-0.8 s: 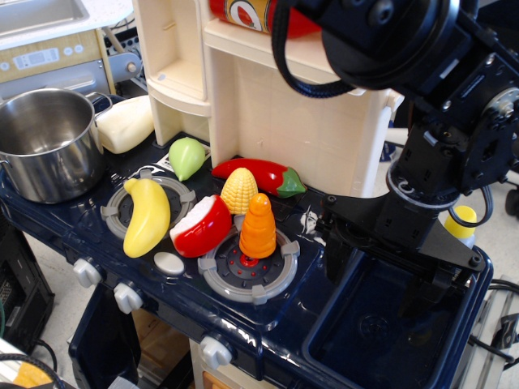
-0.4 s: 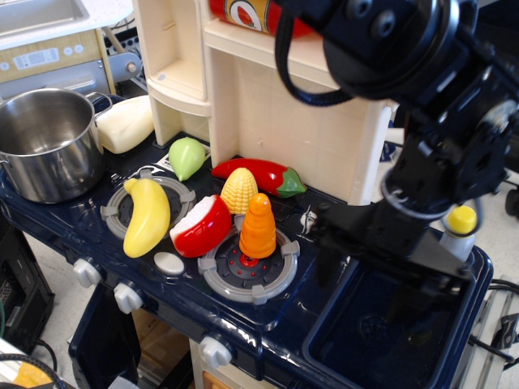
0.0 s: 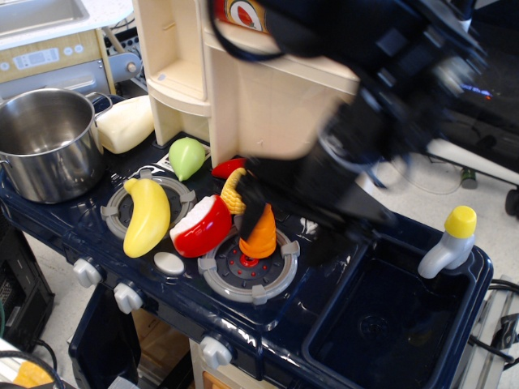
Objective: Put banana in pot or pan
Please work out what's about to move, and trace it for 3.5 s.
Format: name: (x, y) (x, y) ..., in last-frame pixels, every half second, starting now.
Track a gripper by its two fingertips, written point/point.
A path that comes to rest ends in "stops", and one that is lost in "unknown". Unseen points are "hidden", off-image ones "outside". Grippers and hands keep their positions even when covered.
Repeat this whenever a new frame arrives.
yellow toy banana: (148, 217) (148, 217) (148, 217) (142, 215) (150, 207) (161, 198) (85, 140) (15, 98)
black robot gripper: (245, 238)/(314, 264) (165, 192)/(236, 218) (118, 211)/(184, 236) (96, 226)/(158, 248) (108, 229)/(163, 247) (125, 233)/(174, 246) (47, 179)/(97, 192) (2, 135)/(25, 150)

